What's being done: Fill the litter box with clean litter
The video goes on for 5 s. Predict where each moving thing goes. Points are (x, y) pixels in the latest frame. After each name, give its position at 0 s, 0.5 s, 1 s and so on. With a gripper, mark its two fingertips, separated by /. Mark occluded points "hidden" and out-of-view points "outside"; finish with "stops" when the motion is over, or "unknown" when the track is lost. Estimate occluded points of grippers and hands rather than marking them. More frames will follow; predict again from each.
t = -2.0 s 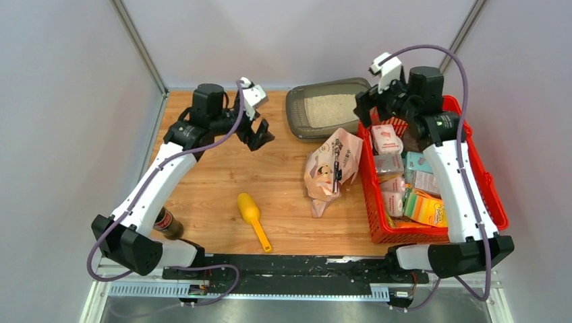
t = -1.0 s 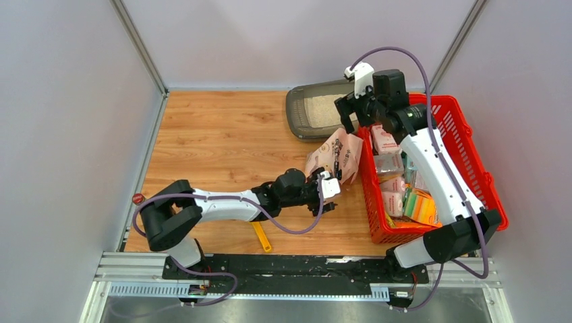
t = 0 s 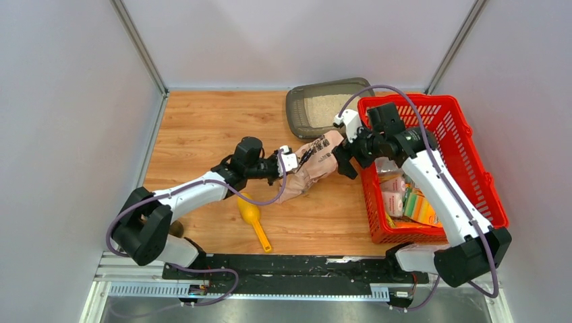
pink litter bag: (310, 166) (311, 165) (309, 167) (304, 166) (304, 165) (308, 167) (317, 173) (325, 180) stops
red basket of groceries: (429, 170) (449, 165) stops
robot's left gripper: (294, 170)/(294, 170) (294, 169)/(294, 169) (288, 168)/(288, 168) (283, 164)/(283, 164) (282, 165)/(282, 165) (277, 163)/(277, 163) (276, 147)/(280, 164) (287, 146)/(291, 164) (271, 158)/(276, 176) (266, 161)/(272, 179) (265, 161)/(272, 179)
robot's right gripper: (341, 172)/(356, 154) (356, 167)/(373, 148) (320, 159)/(323, 136) (316, 156)/(316, 135) (308, 146)/(306, 124) (311, 157)/(310, 153) (328, 161)/(328, 161) (325, 165)/(329, 148) (310, 178)/(309, 159) (305, 169)/(304, 167) (310, 160)/(310, 160)

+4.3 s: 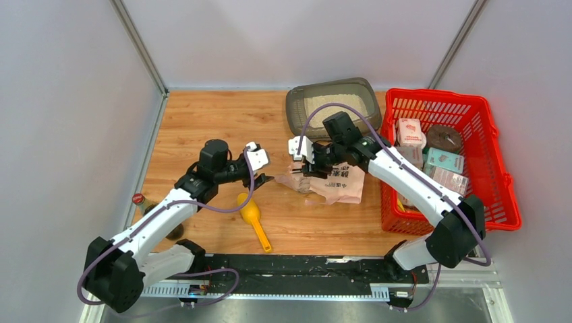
black clip: (307, 170) (310, 167) (319, 188) (330, 223) stops
robot's left gripper: (267, 159)/(273, 176) (265, 162)/(272, 179) (265, 162)/(272, 179) (266, 162)/(273, 179) (268, 163)/(275, 179) (269, 165)/(276, 181) (267, 170)/(274, 186) (267, 171)/(274, 187) (269, 168)/(276, 183) (272, 160)/(278, 176) (272, 164)/(277, 180)
robot's right gripper: (305, 175)/(304, 163) (307, 165)/(307, 165) (322, 182)/(322, 182) (324, 219)/(324, 219) (322, 226)/(321, 215) (320, 211)/(317, 188) (327, 224)/(323, 203) (331, 226)/(326, 210) (339, 201)/(338, 174) (352, 210)/(346, 188) (346, 183)/(345, 179)

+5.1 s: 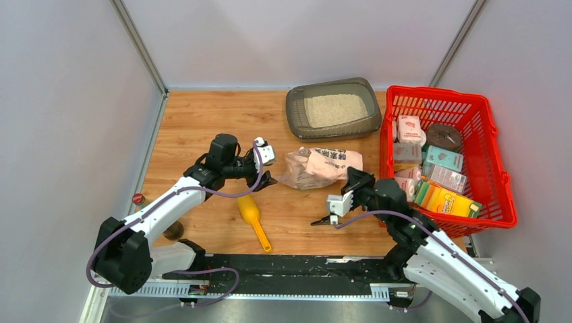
robot's left gripper: (272, 164)/(277, 181) (276, 169)/(279, 185) (276, 176)/(279, 192) (273, 175)/(276, 191) (270, 179)/(274, 195) stops
robot's right gripper: (348, 170)/(348, 170) (341, 156)/(344, 146) (347, 215)/(342, 190) (341, 229)/(333, 210) (332, 229)/(326, 213) (329, 222)/(327, 217) (329, 222)/(327, 216) (330, 226)/(326, 209) (326, 220)/(325, 215) (327, 222)/(324, 211) (326, 209)/(324, 191)

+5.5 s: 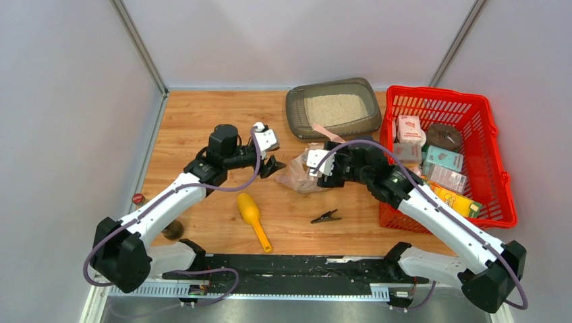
pink litter bag: (311, 167) (313, 168) (312, 169) (314, 168) (317, 167) (319, 167) (322, 167) (322, 167) stops
robot's left gripper: (280, 149)/(286, 165) (299, 139)/(306, 151) (305, 148)/(309, 156) (307, 150)/(307, 150) (315, 139)/(315, 139) (309, 147)/(309, 163) (314, 158)/(315, 173) (321, 165)/(321, 165) (281, 151)/(285, 168) (239, 187)/(254, 197) (246, 217)/(263, 221)
robot's right gripper: (323, 172)/(327, 150) (323, 158)/(329, 135) (325, 163)/(327, 137) (334, 155)/(334, 155) (342, 149)/(342, 149) (340, 152)/(340, 152) (339, 151)/(339, 151) (341, 148)/(341, 148) (340, 154)/(347, 134) (339, 144)/(354, 115) (339, 140)/(355, 111)

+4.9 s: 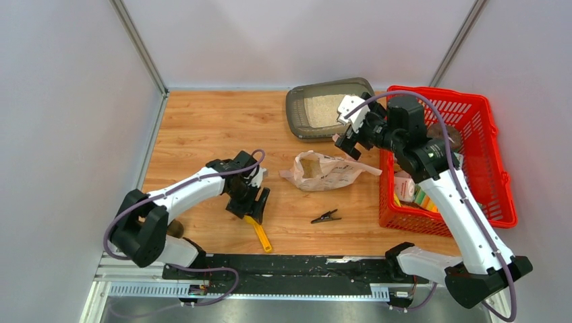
yellow plastic scoop: (253, 219) (257, 217) (258, 213) (260, 211) (264, 213) (271, 176) (281, 153) (286, 145) (283, 147) (287, 151) (297, 150)
robot's left gripper: (245, 217)/(261, 222) (252, 198)/(269, 202) (247, 192)/(264, 200) (248, 222)/(255, 226) (252, 225)/(256, 227) (259, 192)/(262, 195) (275, 157)/(275, 160) (276, 158)/(276, 161) (272, 153)/(272, 157) (244, 128)/(253, 148) (249, 123)/(256, 148)
robot's right gripper: (339, 141)/(355, 112) (340, 138)/(357, 110) (341, 127)/(358, 99) (337, 123)/(353, 95) (333, 121)/(349, 94) (325, 116)/(341, 86) (303, 155)/(300, 125) (291, 144)/(287, 128) (292, 134)/(292, 134) (301, 122)/(301, 122) (307, 144)/(307, 144)

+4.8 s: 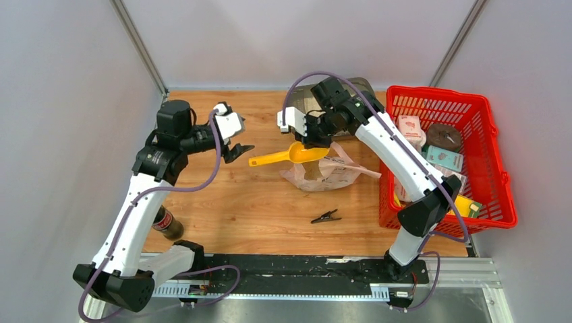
yellow plastic scoop: (295, 154) (297, 138) (292, 115) (293, 118) (295, 123) (296, 128) (293, 125) (291, 122) (289, 120) stops
robot's left gripper: (246, 121)/(254, 145) (248, 111)/(260, 134) (267, 96)/(276, 109) (278, 95)/(281, 105) (282, 97)/(285, 108) (270, 103)/(276, 113) (277, 105)/(280, 115) (278, 108)/(278, 116) (278, 108)/(278, 115) (278, 107)/(279, 111) (277, 107)/(278, 110)
robot's right gripper: (307, 146)/(307, 145) (314, 136)/(314, 135) (302, 126)/(302, 126) (298, 125)/(298, 125) (296, 126)/(296, 126) (305, 129)/(306, 129) (304, 122)/(304, 121) (301, 123)/(302, 122) (298, 119)/(299, 118) (300, 119)/(300, 118) (297, 123)/(302, 115)

